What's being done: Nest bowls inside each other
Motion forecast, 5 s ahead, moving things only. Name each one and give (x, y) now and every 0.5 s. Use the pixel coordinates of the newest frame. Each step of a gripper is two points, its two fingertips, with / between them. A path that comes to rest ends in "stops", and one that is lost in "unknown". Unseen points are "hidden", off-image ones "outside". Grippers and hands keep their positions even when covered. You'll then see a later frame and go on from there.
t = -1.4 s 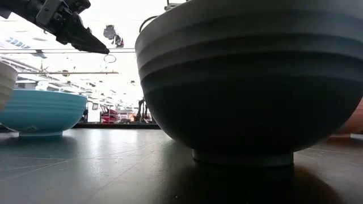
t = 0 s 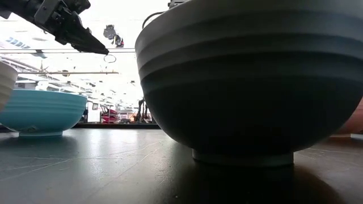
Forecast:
black robot gripper: (107, 54)/(109, 52) (106, 53)/(108, 51) (105, 52)/(107, 50) (104, 50)/(106, 49) (104, 50)/(106, 49) (104, 50)/(106, 49) (108, 48)/(110, 46) (129, 48)/(131, 44) (156, 67)/(157, 59) (165, 77)/(165, 68) (169, 86)/(168, 77)

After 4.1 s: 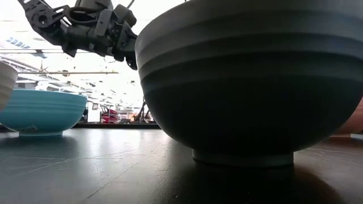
black robot gripper: (163, 73)/(163, 63) (165, 79)/(165, 70) (171, 89)/(170, 80) (171, 91)/(171, 86) (171, 90)/(171, 85) (168, 75)/(168, 71) (161, 65)/(162, 57) (163, 71)/(164, 63) (164, 78)/(166, 70) (162, 79)/(165, 70) (147, 61)/(160, 48)

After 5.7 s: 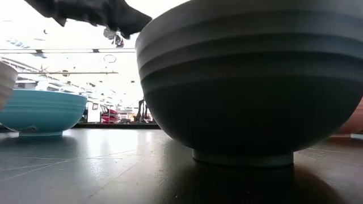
black robot gripper: (128, 39)/(152, 19) (90, 26)/(115, 12) (90, 28)/(109, 14) (89, 30)/(109, 14) (89, 30)/(109, 14) (89, 31)/(109, 14) (89, 31)/(109, 14) (89, 31)/(108, 14) (89, 31)/(108, 14) (89, 32)/(108, 15) (85, 37)/(106, 26)

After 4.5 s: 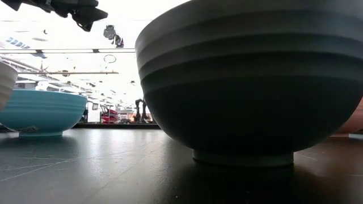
black robot gripper: (89, 32)/(108, 15) (85, 37)/(106, 26) (80, 43)/(104, 36) (75, 47)/(102, 46) (80, 66)/(93, 62) (75, 82)/(79, 75) (60, 91)/(64, 83) (45, 99)/(49, 91) (41, 104)/(46, 96) (36, 109)/(42, 101) (40, 108)/(45, 102)

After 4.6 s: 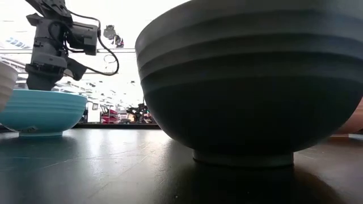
light blue bowl: (41, 112) (46, 111) (50, 110) (110, 63) (158, 35) (191, 31) hidden hidden hidden hidden hidden
black robot gripper: (35, 111)/(41, 103) (41, 107)/(45, 102) (48, 103)/(49, 101) (99, 63)/(101, 62) (147, 39)/(148, 38) (180, 38)/(181, 36) (183, 47)/(185, 46) (184, 55)/(186, 53) (187, 70)/(189, 68) (189, 76)/(190, 74) (188, 85)/(189, 83)

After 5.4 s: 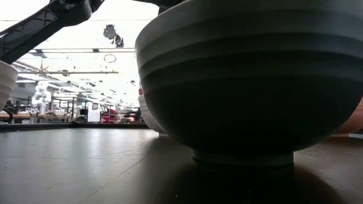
light blue bowl: hidden hidden hidden (179, 84) (179, 81) (178, 79) stops
red bowl: (180, 107) (179, 106) (179, 106) (178, 105) (176, 103) stops
teal green bowl: (181, 98) (180, 97) (179, 95) (178, 94) (177, 92) stops
black robot gripper: (180, 85)/(182, 83) (180, 83)/(181, 82) (179, 82)/(181, 80) (178, 80)/(180, 78) (178, 77)/(180, 75) (177, 74)/(180, 71) outside outside outside outside (87, 35)/(112, 23)

